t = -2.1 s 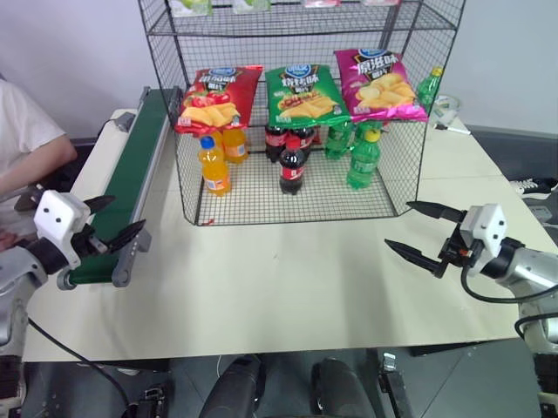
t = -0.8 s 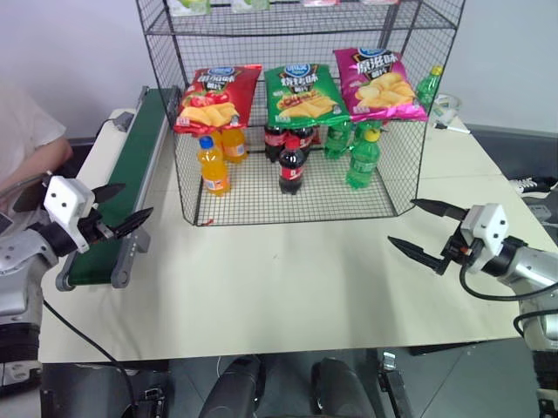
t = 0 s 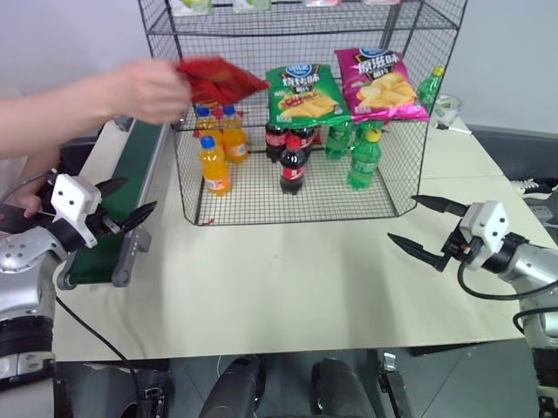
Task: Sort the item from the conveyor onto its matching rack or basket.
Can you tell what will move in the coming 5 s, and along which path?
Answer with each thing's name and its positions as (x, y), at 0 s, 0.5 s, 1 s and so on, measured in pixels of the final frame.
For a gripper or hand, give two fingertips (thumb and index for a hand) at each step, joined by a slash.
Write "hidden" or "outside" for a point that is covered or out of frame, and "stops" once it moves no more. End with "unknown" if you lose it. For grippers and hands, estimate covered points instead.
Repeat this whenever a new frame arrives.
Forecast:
red chip bag: (217, 81) (92, 76) (149, 95) (149, 105) (145, 117) (142, 130) (136, 144) (131, 160) (126, 179) (119, 200) (108, 225)
left gripper: (128, 179)/(158, 201) (129, 180)/(158, 203) (134, 193)/(160, 215) (124, 197)/(153, 220) (111, 199)/(144, 222) (100, 202)/(135, 226) (94, 211)/(128, 238) (65, 238)/(96, 265) (44, 260)/(74, 285) (43, 270)/(72, 293) (55, 266)/(81, 289)
right gripper: (411, 197)/(387, 233) (403, 197)/(381, 233) (396, 195)/(374, 231) (390, 195)/(369, 231) (382, 194)/(362, 231) (373, 192)/(355, 229) (360, 204)/(347, 243) (339, 229)/(335, 272) (326, 235)/(325, 279) (322, 229)/(320, 273) (323, 226)/(319, 268)
human hand: (181, 67)/(190, 83) (57, 48)/(75, 69) (150, 102)/(154, 111) outside outside outside outside outside outside outside outside

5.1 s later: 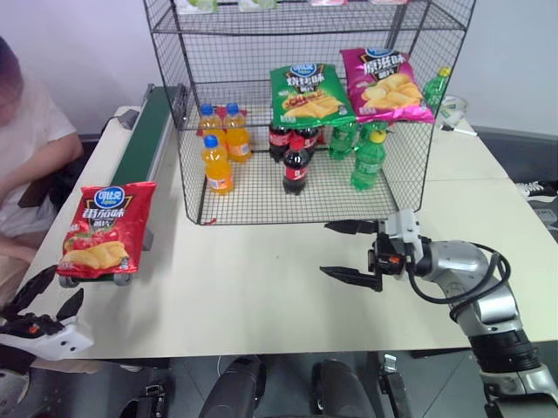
red chip bag: (106, 230) (100, 248) (98, 250) (124, 212) (172, 145) (212, 90) (214, 101) (214, 93) (218, 96) (215, 99) (222, 100)
left gripper: (58, 265)/(83, 288) (71, 257)/(88, 280) (85, 255)/(91, 267) (117, 212)/(117, 218) (158, 137)/(158, 145) (193, 85)/(195, 93) (209, 108)/(209, 114) (206, 91)/(209, 102) (198, 93)/(210, 116) (185, 128)/(204, 150) (149, 209)/(169, 224)
right gripper: (323, 226)/(319, 267) (324, 224)/(319, 266) (325, 222)/(319, 264) (347, 192)/(329, 229) (364, 168)/(336, 201) (367, 163)/(336, 194) (364, 160)/(333, 192) (363, 162)/(332, 193) (360, 166)/(329, 198) (357, 168)/(327, 200) (384, 204)/(361, 239)

